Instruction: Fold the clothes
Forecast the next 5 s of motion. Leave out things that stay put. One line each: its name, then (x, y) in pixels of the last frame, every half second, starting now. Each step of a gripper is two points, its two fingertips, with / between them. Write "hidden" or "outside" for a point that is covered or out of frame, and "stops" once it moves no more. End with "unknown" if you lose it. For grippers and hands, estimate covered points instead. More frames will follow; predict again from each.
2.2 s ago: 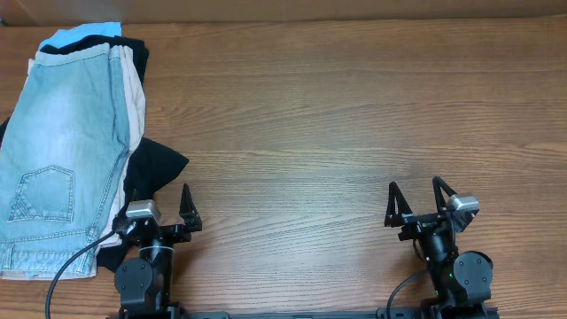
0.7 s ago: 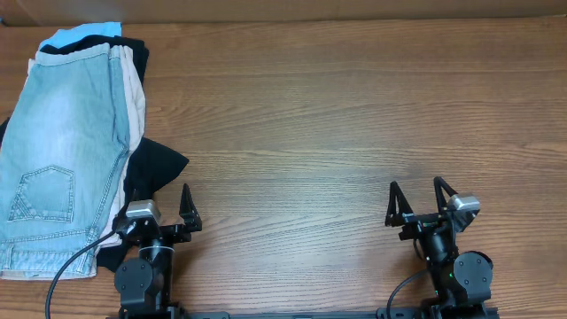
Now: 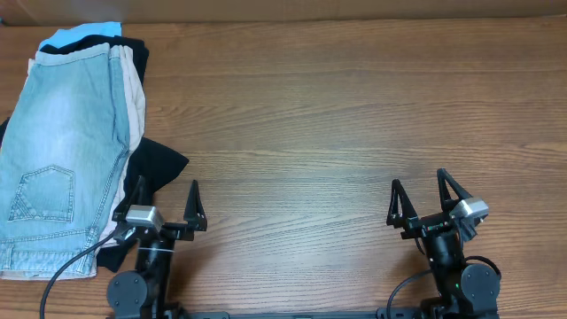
light blue denim shorts: (64, 164) (64, 164) (64, 164) (64, 164) (64, 164) (64, 164) (63, 162) (126, 145) (221, 133) (237, 131) (237, 131)
robot's left gripper: (144, 177)/(193, 180) (110, 157)/(172, 162) (99, 93)/(163, 98) (82, 97)/(131, 93) (94, 134)/(131, 126) (103, 142)/(124, 137) (113, 141)/(113, 141) (177, 94)/(178, 94) (339, 115)/(369, 135) (277, 81)/(316, 92) (226, 92)/(265, 97)
robot's right gripper: (396, 181)/(439, 171) (413, 171)/(463, 151) (378, 118)/(421, 107) (352, 124)/(387, 117) (349, 128)/(382, 125) (349, 130)/(382, 127) (350, 129)/(384, 127) (357, 128)/(391, 128) (445, 113)/(480, 131) (450, 116)/(486, 135) (446, 126)/(482, 144)

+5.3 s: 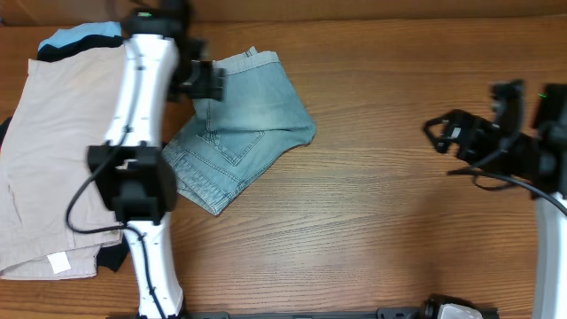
light blue denim shorts: (237, 131) (237, 131) (237, 131) (240, 132) (265, 134) (289, 137) (296, 138) (296, 138) (293, 144) (277, 162) (295, 171)
robot's left gripper: (177, 100)/(217, 97) (126, 101)/(170, 92) (126, 100)/(170, 91) (126, 99)/(170, 91) (126, 99)/(170, 91) (139, 89)/(183, 84) (131, 99)/(172, 91) (130, 100)/(172, 92) (131, 102)/(172, 94) (132, 82)/(175, 79) (190, 70)/(228, 86)
robot's right gripper: (420, 127)/(454, 140) (272, 130)/(303, 127) (237, 164)/(269, 163) (245, 168)/(263, 171) (309, 165)/(309, 166) (330, 146)/(360, 150) (252, 206)/(284, 185) (269, 201)/(286, 191) (294, 168)/(295, 167) (329, 152)/(331, 152) (366, 144)/(368, 144)

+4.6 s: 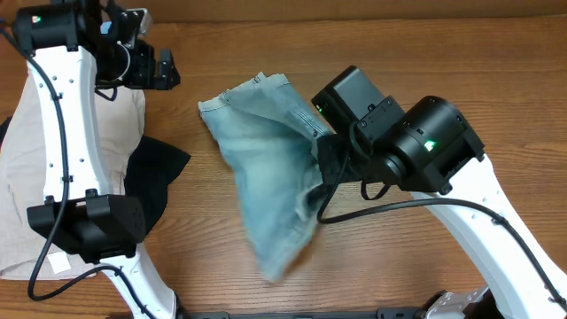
light blue denim shorts: (273, 167) (301, 167) (317, 159) (320, 159) (319, 158) (277, 141) (203, 122) (177, 125) (190, 128) stops
robot's left gripper: (139, 80)/(181, 80) (211, 79)/(246, 97) (210, 84)/(244, 94) (221, 76)/(245, 101) (244, 97)/(256, 113) (214, 63)/(214, 63) (142, 28)/(143, 29) (142, 29)/(142, 30) (151, 32)/(151, 32) (152, 37)/(153, 37) (152, 38)/(153, 38)
robot's right gripper: (339, 160)/(341, 160) (379, 129)/(382, 130) (400, 120)/(408, 122) (403, 126)/(411, 128) (402, 126)/(410, 128) (410, 118)/(419, 120) (480, 120)/(490, 122) (409, 120)/(434, 122) (289, 111)/(307, 114) (259, 112)/(275, 131) (225, 133)/(244, 153)

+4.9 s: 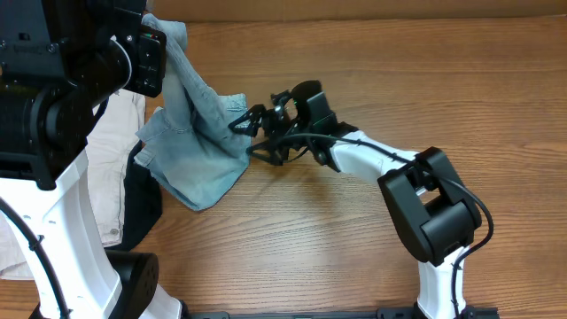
light blue denim shorts: (194, 128) (194, 130) (193, 132) (193, 133) (193, 133) (194, 133) (197, 133) (299, 100) (317, 162) (311, 191) (303, 159)
robot's left gripper: (152, 37)/(153, 38) (152, 38)/(153, 38) (153, 43)/(154, 43) (154, 41)/(154, 41) (154, 41)/(154, 41) (154, 42)/(155, 42) (154, 41)/(154, 41) (145, 37)/(145, 37) (91, 112)/(92, 112) (130, 94)/(130, 94) (198, 67)/(199, 67)
robot's right gripper: (230, 129)/(248, 150) (225, 132)/(241, 151) (230, 145)/(250, 156) (252, 147)/(279, 140) (220, 151)/(247, 136) (239, 141)/(251, 135) (260, 139)/(261, 139) (426, 76)/(427, 76) (532, 152)/(534, 152) (471, 142)/(472, 141) (402, 101)/(403, 102)

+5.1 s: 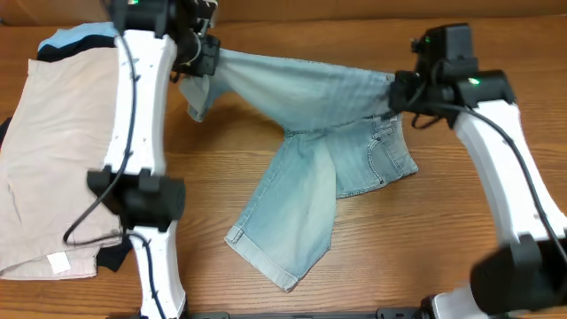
robot's left gripper: (205, 67)/(205, 67) (196, 49)/(236, 53) (183, 77)/(224, 80) (201, 100)/(221, 103) (208, 104)/(221, 108) (212, 111)/(217, 113) (201, 121)/(210, 124) (201, 95)/(233, 109) (204, 102)/(233, 115) (205, 121)/(212, 124) (184, 138)/(184, 138)
robot's right gripper: (397, 93)/(398, 93) (375, 51)/(415, 61) (382, 93)/(421, 106) (380, 110)/(415, 122) (380, 113)/(415, 125) stops

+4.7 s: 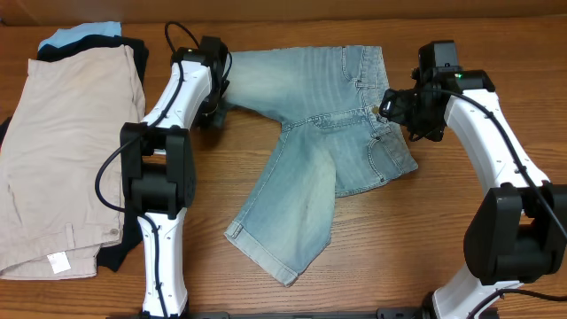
light blue denim shorts: (302, 149) (295, 152) (295, 152) (295, 152) (305, 154) (342, 165) (355, 168) (356, 168) (356, 168) (354, 167) (349, 164)
robot's left gripper: (201, 126)/(201, 126) (172, 134)/(183, 140) (167, 112)/(206, 126) (220, 65)/(259, 73) (243, 69)/(281, 79) (235, 68)/(273, 80) (255, 91)/(293, 102) (263, 130)/(305, 154) (260, 214)/(295, 237) (269, 234)/(292, 253) (256, 224)/(257, 224)
robot's right gripper: (380, 117)/(416, 130) (380, 117)/(416, 127) (384, 134)/(420, 144) (375, 152)/(400, 160) (366, 154)/(391, 162) (426, 147)/(447, 175) (451, 135)/(468, 169) (466, 156)/(499, 187) (469, 163)/(505, 195) stops

